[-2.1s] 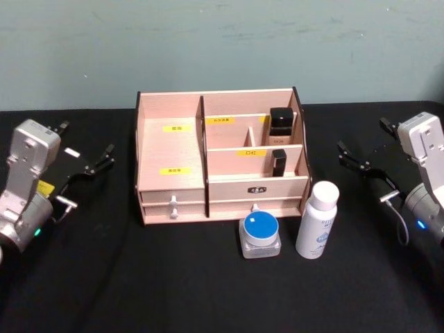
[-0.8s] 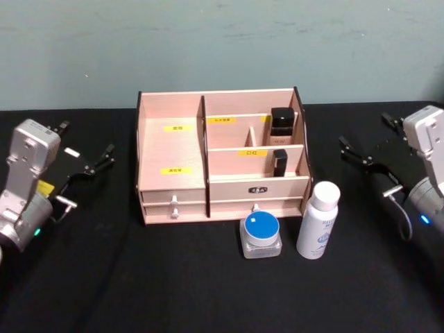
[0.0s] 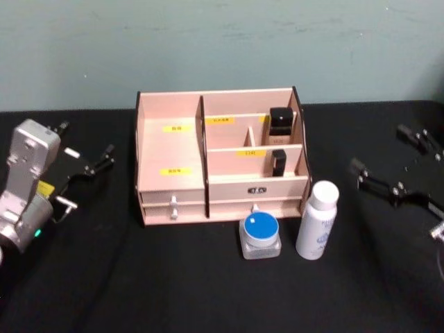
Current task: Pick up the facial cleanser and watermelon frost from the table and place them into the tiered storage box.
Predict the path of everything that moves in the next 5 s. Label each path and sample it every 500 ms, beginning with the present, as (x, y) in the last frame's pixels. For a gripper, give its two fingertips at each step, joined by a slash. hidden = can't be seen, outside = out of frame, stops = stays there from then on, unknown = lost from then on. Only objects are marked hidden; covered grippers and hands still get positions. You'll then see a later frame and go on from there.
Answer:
white bottle: (317, 221) (317, 221) (317, 221) (317, 221) (317, 221) (316, 222) (315, 222) (308, 210) (287, 174) (265, 137) (251, 117)
robot's right gripper: (357, 162)/(401, 131) (344, 208)/(383, 176) (327, 235)/(362, 204) (312, 239)/(344, 211) (300, 232)/(331, 205) (291, 226)/(322, 199) (295, 223)/(319, 202) (298, 220)/(316, 204) (289, 203)/(307, 186) (253, 142)/(272, 123) (225, 109)/(245, 92)

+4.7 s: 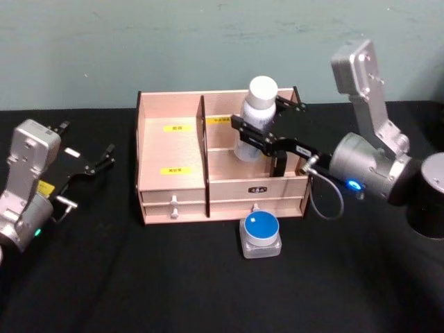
white bottle: (255, 120) (247, 114) (238, 108) (233, 114) (233, 125) stops
robot's right gripper: (238, 121)/(258, 103) (220, 105)/(240, 89) (220, 103)/(239, 88) (215, 109)/(234, 94) (216, 126)/(235, 111) (217, 131)/(236, 117) (213, 132)/(241, 111) (225, 115)/(258, 86) (253, 168)/(287, 135) (271, 227)/(304, 200) (263, 240)/(297, 214)

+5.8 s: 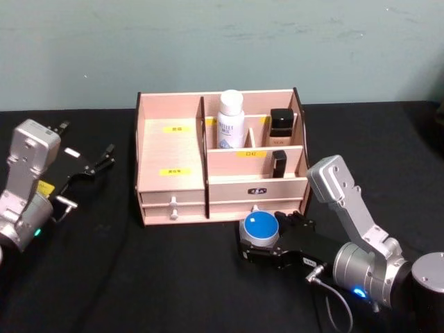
clear jar with blue lid: (260, 235) (260, 235) (258, 236) (255, 237) (254, 238) (241, 225) (198, 186) (177, 163) (177, 151) (174, 146) (171, 142)
robot's right gripper: (246, 244)/(279, 217) (244, 245)/(276, 217) (244, 245)/(276, 217) (249, 240)/(271, 221) (248, 240)/(271, 221) (237, 229)/(259, 207) (192, 190)/(214, 165) (169, 166)/(192, 143) (172, 152)/(195, 132) (166, 148)/(189, 128) (164, 143)/(187, 123)

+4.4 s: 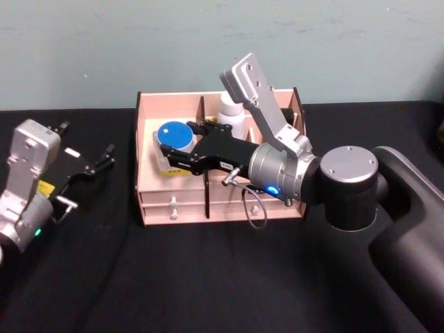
robot's right gripper: (168, 148)/(191, 128) (164, 144)/(187, 124) (163, 141)/(185, 122) (165, 143)/(187, 125) (162, 145)/(190, 123) (160, 139)/(193, 112) (182, 135)/(216, 102) (252, 123)/(294, 95) (334, 98)/(381, 83) (345, 116)/(390, 105) (342, 121)/(386, 110)

